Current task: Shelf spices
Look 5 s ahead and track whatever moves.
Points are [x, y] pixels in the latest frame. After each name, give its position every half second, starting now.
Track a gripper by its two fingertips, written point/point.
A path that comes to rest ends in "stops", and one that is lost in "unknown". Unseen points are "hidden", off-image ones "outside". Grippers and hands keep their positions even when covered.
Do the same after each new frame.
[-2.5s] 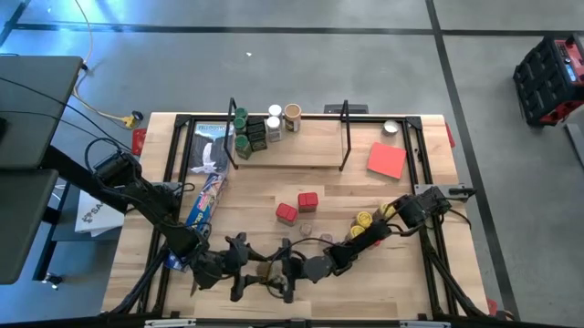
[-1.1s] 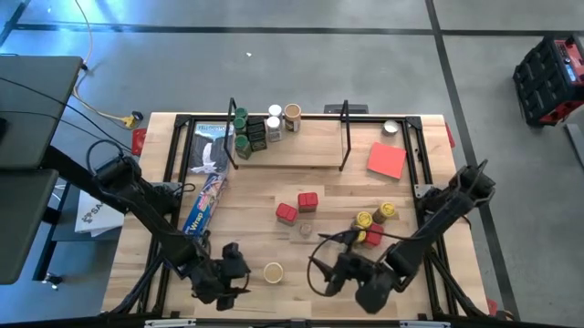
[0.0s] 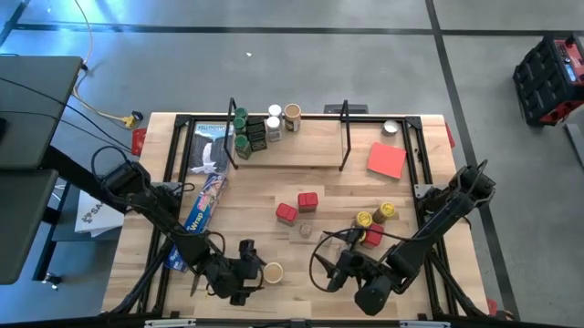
tan-lidded spice jar: [273, 273] [276, 277] [279, 280] [279, 280] [279, 279] [278, 279] [283, 284] [284, 283] [284, 258] [279, 251] [281, 258]
robot's left gripper: [267, 266]/[264, 288] [278, 268]/[274, 291] [291, 267]/[285, 290] [287, 272]/[277, 293] [273, 262]/[263, 282] [275, 268]/[270, 290] [292, 276]/[287, 299] [296, 280]/[290, 300] [291, 244]/[297, 260] [282, 236]/[291, 252] [288, 248]/[291, 267]

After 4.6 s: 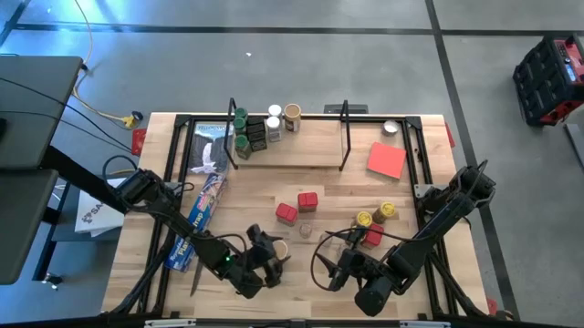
tan-lidded spice jar: [278, 251] [281, 260] [284, 263] [280, 261] [283, 265] [286, 269] [290, 273] stops
robot's left gripper: [283, 238]/[290, 255] [289, 250]/[291, 269] [292, 252]/[294, 272] [295, 249]/[295, 273] [245, 240]/[247, 263] [266, 247]/[271, 258] [272, 277]/[274, 287] [278, 267]/[280, 279] [283, 264]/[284, 287] [293, 265]/[294, 289] [292, 261]/[295, 285]

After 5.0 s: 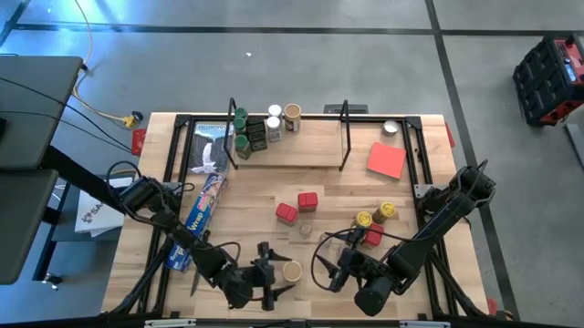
tan-lidded spice jar: [292, 272] [292, 272] [293, 271] [294, 267] [294, 268] [295, 264] [294, 237] [296, 202] [300, 161] [299, 149] [295, 145]
robot's left gripper: [292, 261]/[295, 285] [283, 259]/[288, 284] [279, 258]/[286, 281] [295, 256]/[301, 279] [299, 257]/[304, 281] [303, 260]/[306, 278] [307, 228]/[309, 247] [301, 199]/[304, 218] [306, 147]/[311, 163] [304, 135]/[309, 150] [299, 129]/[305, 144]
robot's right gripper: [315, 254]/[324, 233] [315, 253]/[325, 233] [316, 252]/[325, 232] [315, 252]/[325, 232] [316, 253]/[325, 233] [318, 246]/[328, 227] [331, 223]/[343, 203] [339, 242]/[348, 221] [337, 245]/[347, 224] [332, 235]/[343, 215] [332, 236]/[342, 216]

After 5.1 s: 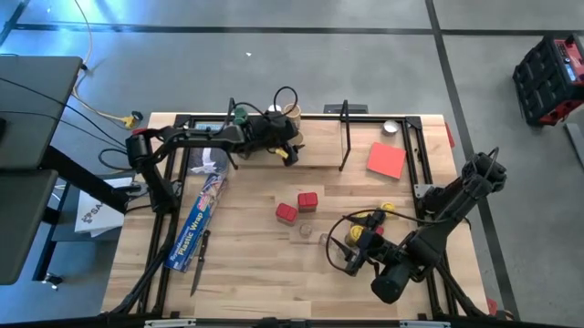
robot's left gripper: [298, 129]/[304, 144] [296, 122]/[302, 140] [292, 128]/[296, 148] [288, 156]/[291, 166] [289, 150]/[291, 154] [288, 145]/[290, 149] [280, 167]/[282, 171] [265, 229]/[266, 233] [255, 205]/[256, 209] [259, 194]/[260, 198] [257, 192]/[258, 195]
robot's right gripper: [331, 237]/[342, 217] [331, 237]/[342, 217] [331, 237]/[342, 217] [331, 239]/[341, 219] [331, 239]/[341, 219] [330, 239]/[341, 219] [329, 239]/[339, 219] [318, 223]/[326, 203] [305, 210]/[306, 190] stops

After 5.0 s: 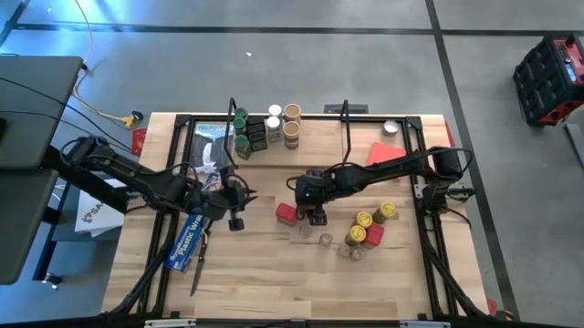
red-lidded spice tin: [308, 202] [307, 199] [315, 130] [315, 122] stops
robot's left gripper: [257, 192]/[258, 195] [257, 194]/[258, 197] [256, 196]/[257, 200] [257, 195]/[258, 198] [257, 195]/[258, 199] [257, 196]/[258, 199] [257, 196]/[258, 200] [256, 197]/[257, 200] [246, 197]/[247, 200] stops
robot's right gripper: [305, 211]/[304, 194] [303, 199]/[303, 187] [312, 133]/[313, 122] [312, 124]/[313, 114] [306, 125]/[308, 113] [305, 127]/[306, 114] [306, 119]/[306, 106] [301, 161]/[300, 145] [275, 216]/[279, 199] stops

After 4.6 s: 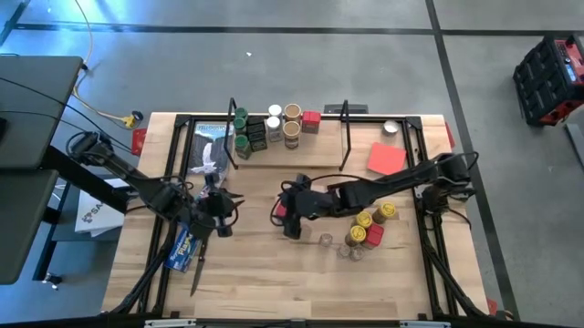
red-lidded spice tin: [287, 214] [286, 215] [286, 216] [296, 194] [312, 155] [313, 145] [312, 143] [311, 140] stops
robot's right gripper: [273, 216]/[278, 197] [278, 215]/[283, 198] [281, 220]/[286, 204] [285, 216]/[288, 204] [313, 156]/[315, 144] [307, 149]/[308, 137] [307, 145]/[307, 132] [307, 143]/[307, 130] [308, 141]/[309, 127] [311, 134]/[312, 118] [322, 144]/[323, 140]

